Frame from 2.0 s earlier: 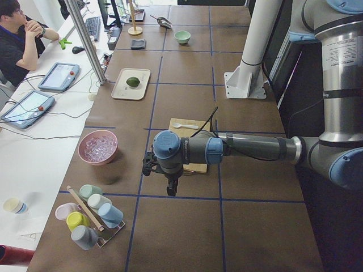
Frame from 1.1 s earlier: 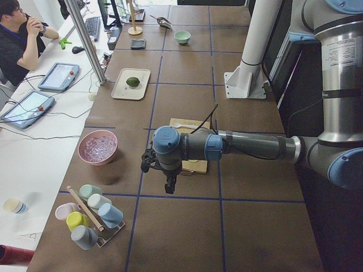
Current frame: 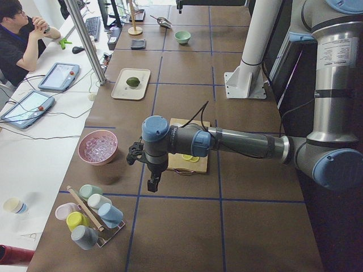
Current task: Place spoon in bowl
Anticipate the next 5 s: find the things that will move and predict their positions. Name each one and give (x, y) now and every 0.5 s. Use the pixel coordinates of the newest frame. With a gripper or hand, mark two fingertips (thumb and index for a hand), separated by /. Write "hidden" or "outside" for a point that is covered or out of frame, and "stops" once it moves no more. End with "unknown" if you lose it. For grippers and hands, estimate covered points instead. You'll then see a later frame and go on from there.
green bowl: (182, 37) (182, 37) (182, 37) (182, 37) (181, 42) (179, 56) (178, 70) (179, 75) (181, 79) stops
hand on the left: (37, 22)/(45, 25) (35, 22)/(43, 26) (33, 23)/(41, 26) (28, 23)/(37, 24) stops
hand on the right: (37, 20)/(32, 19) (36, 20)/(31, 18) (35, 20)/(30, 18) (33, 19)/(27, 17) (30, 19)/(24, 16) (30, 18)/(23, 16) (29, 18)/(23, 15) (30, 19)/(24, 16) (31, 19)/(26, 17) (29, 19)/(24, 17) (27, 18)/(22, 16)
robot's left gripper: (155, 190)/(163, 171) (155, 190)/(162, 171) (156, 189)/(163, 170) (157, 188)/(164, 169) (157, 188)/(164, 169) (157, 187)/(164, 168) (157, 186)/(164, 167) (158, 184)/(165, 166) (158, 184)/(165, 165) (153, 178)/(162, 160) (161, 155)/(168, 139)
robot's right gripper: (181, 14)/(179, 10) (180, 28)/(178, 23) (181, 35)/(180, 31) (182, 36)/(182, 35) (181, 36)/(181, 36) (178, 51)/(178, 51) (181, 67)/(181, 66) (185, 75)/(186, 75) (184, 76)/(185, 73) (173, 59)/(176, 53) (170, 33)/(170, 27)

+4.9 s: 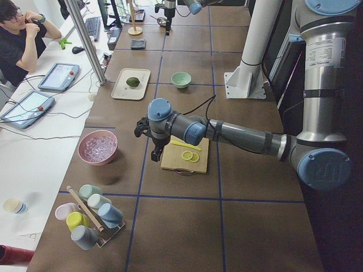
white spoon: hidden (185, 126) (185, 126) (185, 126) (185, 126) (185, 126) (184, 125) (184, 121) (184, 106) (185, 91) (185, 81)
robot's left gripper: (158, 160)/(166, 144) (175, 136)/(178, 123) (189, 128)/(191, 116) (191, 129)/(193, 119) (190, 129)/(191, 122) (190, 129)/(191, 123) (190, 129)/(191, 125) (188, 126)/(189, 124) (184, 109)/(185, 106) (185, 90)/(186, 87) (191, 83)/(192, 81)
robot's right gripper: (169, 37)/(170, 31) (175, 17)/(173, 12) (182, 10)/(179, 5) stops

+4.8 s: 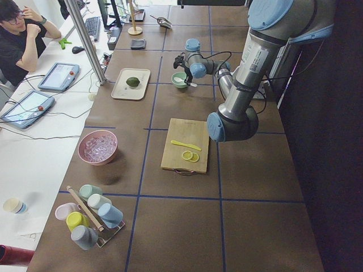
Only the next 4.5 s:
hand on the right: (26, 14)/(20, 11) (29, 13)/(26, 8) (29, 12)/(27, 7) (27, 13)/(24, 9) (26, 14)/(22, 13) (25, 15)/(21, 14) (25, 16)/(20, 15) (25, 17)/(20, 15) (26, 17)/(21, 15) (26, 16)/(21, 12)
robot's left gripper: (189, 85)/(190, 83) (190, 81)/(192, 79) (190, 82)/(191, 79) (186, 84)/(191, 75) (176, 97)/(182, 88) (165, 140)/(170, 126) (160, 186)/(164, 167) (161, 199)/(164, 178) stops

